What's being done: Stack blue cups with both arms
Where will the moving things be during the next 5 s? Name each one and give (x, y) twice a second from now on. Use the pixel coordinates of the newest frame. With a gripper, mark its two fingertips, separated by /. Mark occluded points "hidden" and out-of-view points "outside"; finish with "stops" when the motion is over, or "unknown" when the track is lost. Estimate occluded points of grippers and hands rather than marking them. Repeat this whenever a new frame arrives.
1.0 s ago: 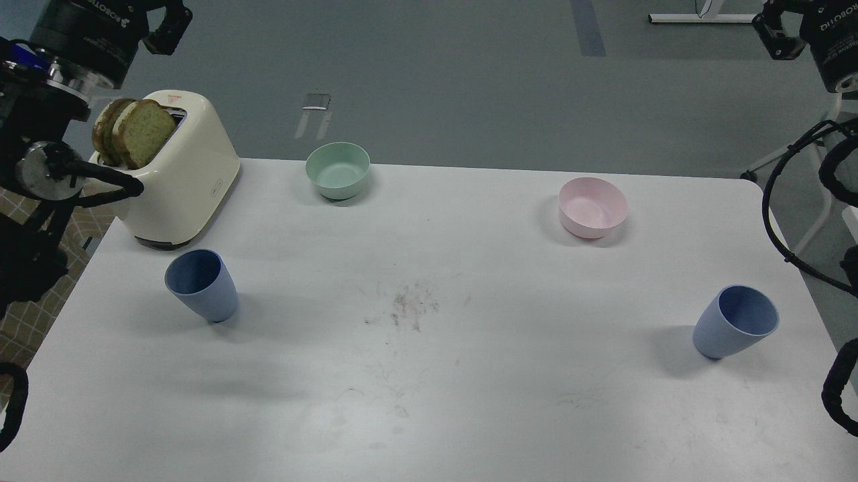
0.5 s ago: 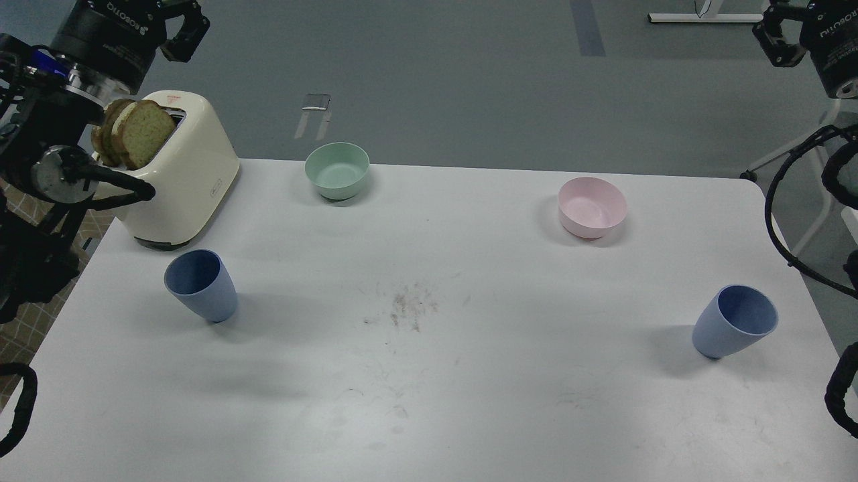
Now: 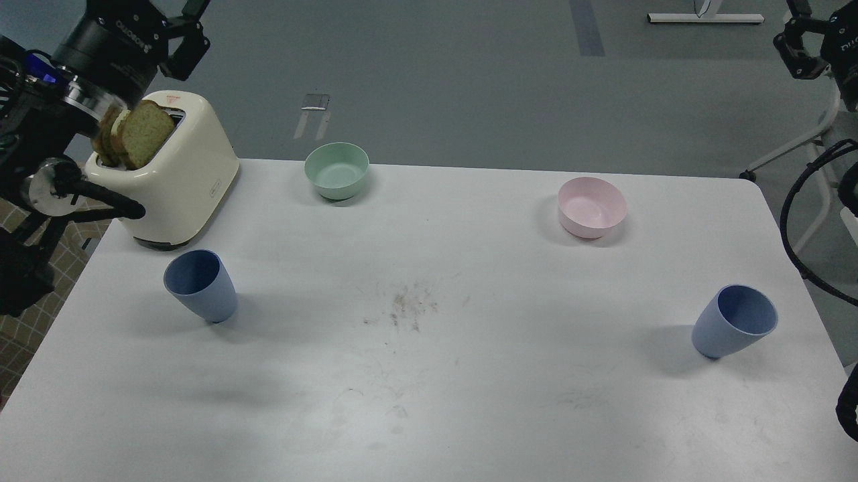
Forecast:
blue plastic cup: (202, 285) (202, 285) (202, 285) (202, 285) (201, 285) (232, 236) (379, 224) (423, 265) (435, 273) stops
robot's left gripper: outside (234, 95)/(213, 108) (199, 253)/(167, 234) (182, 266)/(161, 256) (173, 261)/(173, 261) (203, 217)/(203, 217) (351, 184)/(351, 184) (420, 234)/(420, 234) (444, 255)/(429, 236) (451, 185)/(415, 167) outside/(311, 1)
robot's right gripper: outside outside/(819, 0) outside outside outside outside outside outside outside outside outside

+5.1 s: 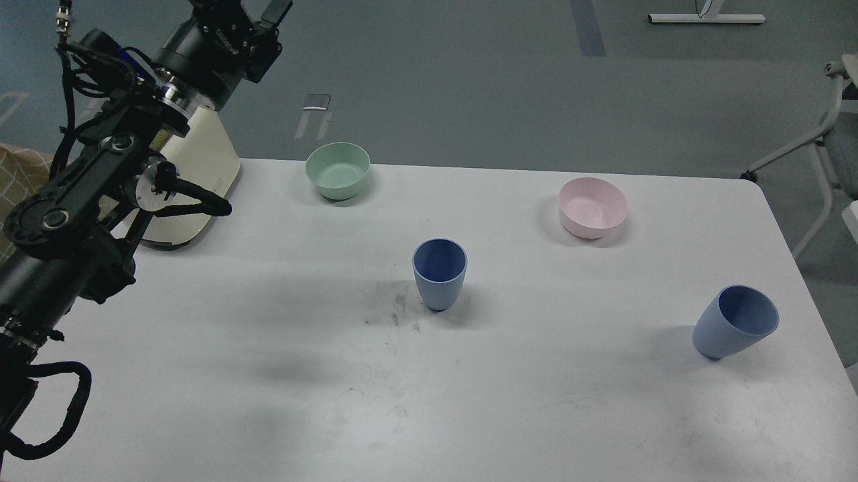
blue plastic cup: (735, 321) (735, 321) (735, 321) (735, 276) (667, 162) (497, 142) (433, 208) (438, 231) (442, 246) (441, 251) (440, 254)
robot's left gripper: outside outside/(247, 13) outside/(261, 14) stops
robot's right gripper: outside (767, 234)/(813, 247) (744, 291)/(769, 295) (753, 293)/(753, 293) (749, 111)/(749, 111) (469, 138)/(469, 138) (443, 180)/(443, 180) (451, 202)/(451, 202) (443, 221)/(469, 202) (437, 147)/(486, 127) outside

